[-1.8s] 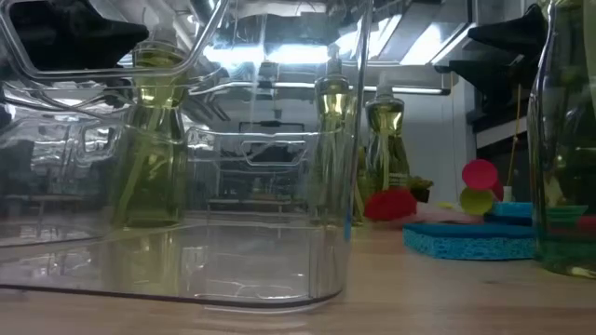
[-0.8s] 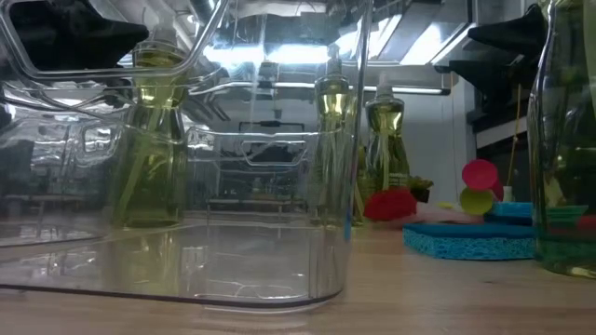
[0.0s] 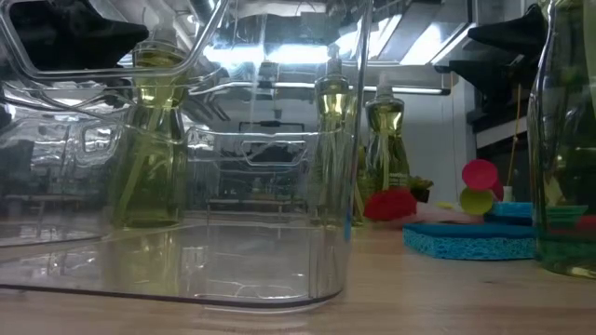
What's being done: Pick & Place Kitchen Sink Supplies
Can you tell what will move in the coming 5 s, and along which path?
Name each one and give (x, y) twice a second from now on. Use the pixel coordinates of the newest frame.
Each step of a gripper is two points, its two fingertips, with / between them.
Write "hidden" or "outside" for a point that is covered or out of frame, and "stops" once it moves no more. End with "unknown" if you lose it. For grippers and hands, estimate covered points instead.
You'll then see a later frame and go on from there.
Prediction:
robot's right gripper: (465, 42)/(447, 71) (465, 37)/(448, 64) (457, 36)/(446, 61) (433, 23)/(428, 39) (391, 28)/(383, 43) (341, 45)/(341, 62) (343, 47)/(342, 66) (338, 44)/(340, 61) (353, 15)/(347, 35) (344, 55)/(346, 69) (327, 70)/(334, 81)

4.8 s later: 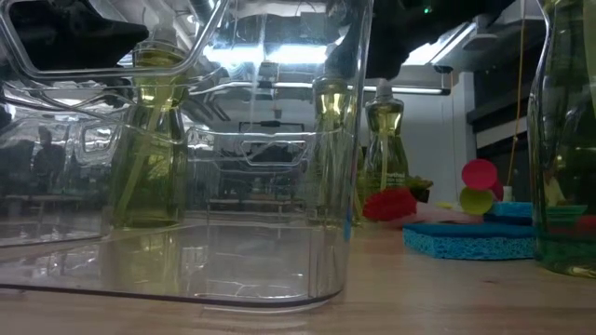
yellow dish soap bottle: (332, 143) (332, 143) (331, 129) (321, 75) (304, 68) (283, 121) (273, 150) stops
robot's right gripper: (328, 70)/(334, 81) (329, 72)/(333, 79) (328, 61)/(331, 66) outside/(328, 2) (294, 7)/(298, 13) (272, 64)/(276, 68) (264, 82)/(268, 86) (262, 81)/(269, 88) (284, 66)/(293, 75) (312, 27)/(315, 45) outside/(361, 17)

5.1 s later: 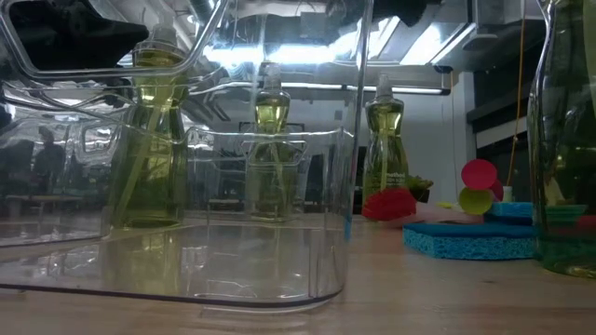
yellow dish soap bottle: (386, 154) (386, 154) (386, 154) (386, 154) (385, 154) (383, 154) (393, 154) (382, 175) (359, 199) stops
robot's right gripper: outside/(367, 19) (404, 32)/(396, 48) (404, 57)/(403, 70) (394, 67)/(403, 72) (379, 90)/(393, 91) (374, 93)/(392, 95) (379, 94)/(389, 96) (381, 97)/(386, 98) (382, 97)/(384, 97) (383, 97)/(383, 97) (376, 94)/(378, 95)

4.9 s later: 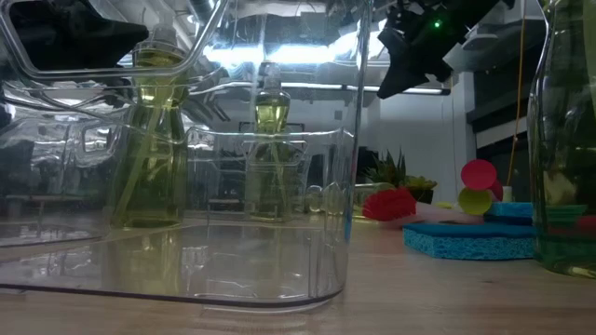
yellow dish soap bottle: (575, 112) (575, 112) (575, 112) (575, 112) (575, 112) (575, 112) (574, 112) (563, 114) (545, 112) (456, 98) (390, 49)
blue sponge: (475, 241) (475, 241) (475, 241) (475, 241) (475, 241) (475, 241) (475, 241) (475, 241) (462, 238) (403, 222) (409, 228)
blue sponge: (535, 213) (535, 213) (535, 213) (535, 213) (535, 213) (535, 213) (535, 213) (535, 213) (535, 213) (505, 213) (502, 213)
robot's right gripper: (379, 97)/(381, 97) (364, 29)/(364, 32) outside outside outside outside outside outside outside outside outside

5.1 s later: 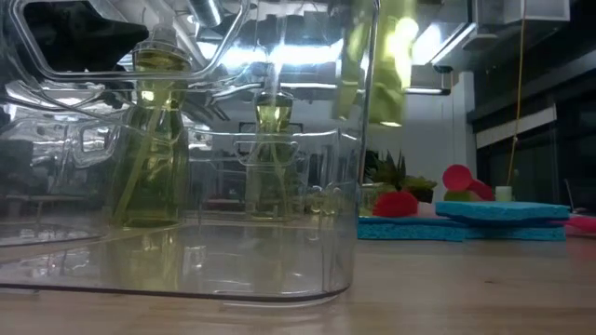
yellow dish soap bottle: (377, 39) (338, 12) (298, 19) (262, 55) (226, 91) (215, 126) (211, 154) stops
robot's right gripper: outside outside outside outside (220, 5)/(222, 11) (208, 61)/(211, 65) (205, 71)/(209, 76) (207, 76)/(211, 81) (211, 58)/(218, 69) (236, 6)/(239, 22) (294, 44)/(296, 57)

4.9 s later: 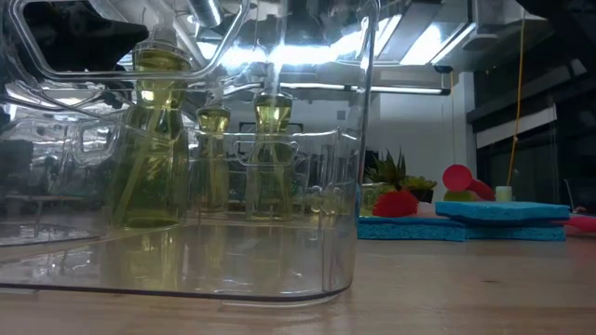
yellow dish soap bottle: (358, 201) (358, 201) (358, 201) (358, 201) (358, 201) (358, 201) (356, 198) (352, 189) (338, 124) (342, 53) (347, 20)
robot's right gripper: (284, 22)/(285, 38) (327, 102)/(328, 110) (343, 139)/(348, 138) (334, 151)/(342, 149) (320, 177)/(335, 174) (320, 202)/(335, 196) (329, 212)/(339, 208) (324, 194)/(332, 193) (315, 123)/(323, 124) (304, 45)/(310, 52) outside/(308, 10)

